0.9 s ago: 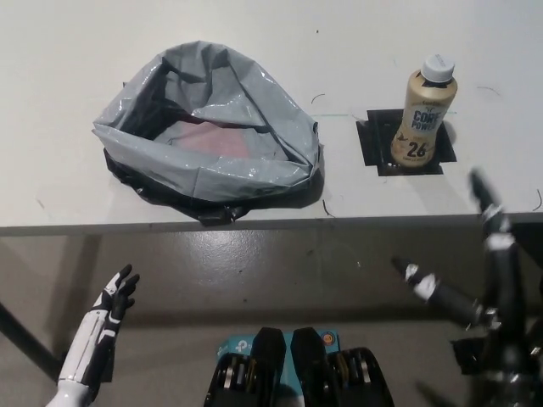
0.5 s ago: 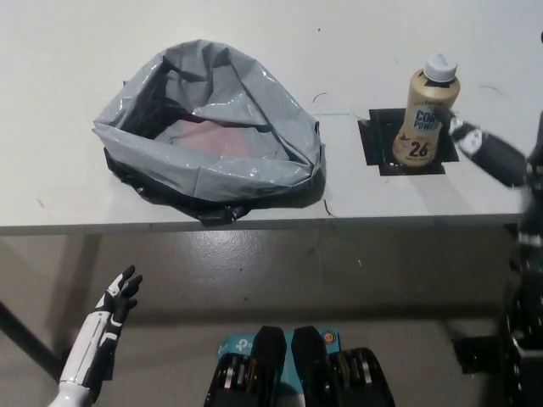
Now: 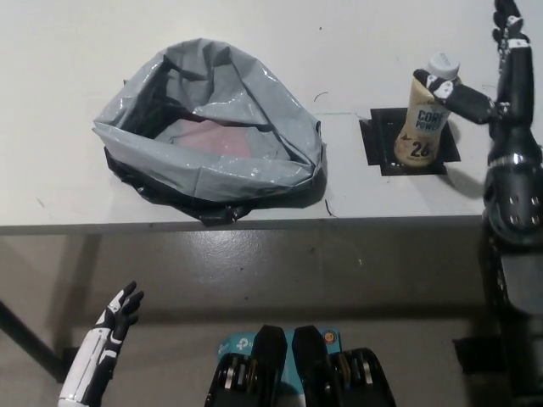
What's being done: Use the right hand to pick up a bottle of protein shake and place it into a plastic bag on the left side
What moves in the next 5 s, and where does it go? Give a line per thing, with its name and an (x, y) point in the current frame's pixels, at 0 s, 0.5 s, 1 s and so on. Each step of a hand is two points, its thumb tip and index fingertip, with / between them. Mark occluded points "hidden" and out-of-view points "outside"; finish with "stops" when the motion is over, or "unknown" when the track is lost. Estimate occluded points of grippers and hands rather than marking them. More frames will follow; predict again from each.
tan protein shake bottle: (425, 114) (425, 114) (425, 114) (427, 113) (425, 98) (412, 49) (300, 18) (202, 40) (213, 104) (221, 143) (222, 144)
left robot hand: (137, 302)/(135, 282) (140, 299)/(137, 280) (142, 295)/(139, 276) (146, 295)/(143, 276) (146, 292)/(142, 272) (144, 286)/(139, 267) (144, 281)/(140, 262) (147, 273)/(143, 254) (152, 263)/(148, 243) (160, 260)/(156, 240) (166, 264)/(162, 243)
right robot hand: (415, 74)/(507, 0) (408, 103)/(478, 36) (405, 120)/(467, 61) (406, 122)/(463, 80) (404, 100)/(455, 75) (386, 50)/(437, 27) (280, 34)/(317, 0) (195, 67)/(209, 18) (218, 132)/(220, 71) (218, 161)/(221, 90) (201, 98)/(221, 35)

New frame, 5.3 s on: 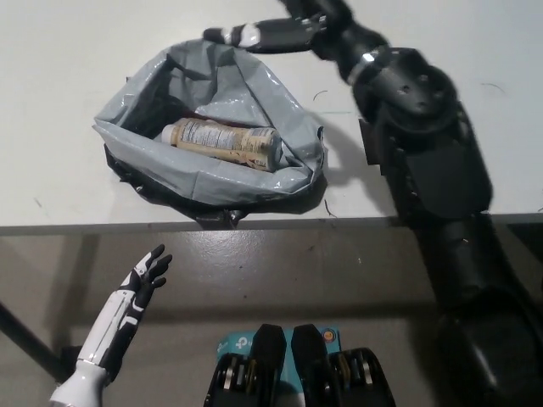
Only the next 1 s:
right robot hand: (204, 35)/(242, 0) (340, 100)/(392, 0) (394, 282)/(459, 165)

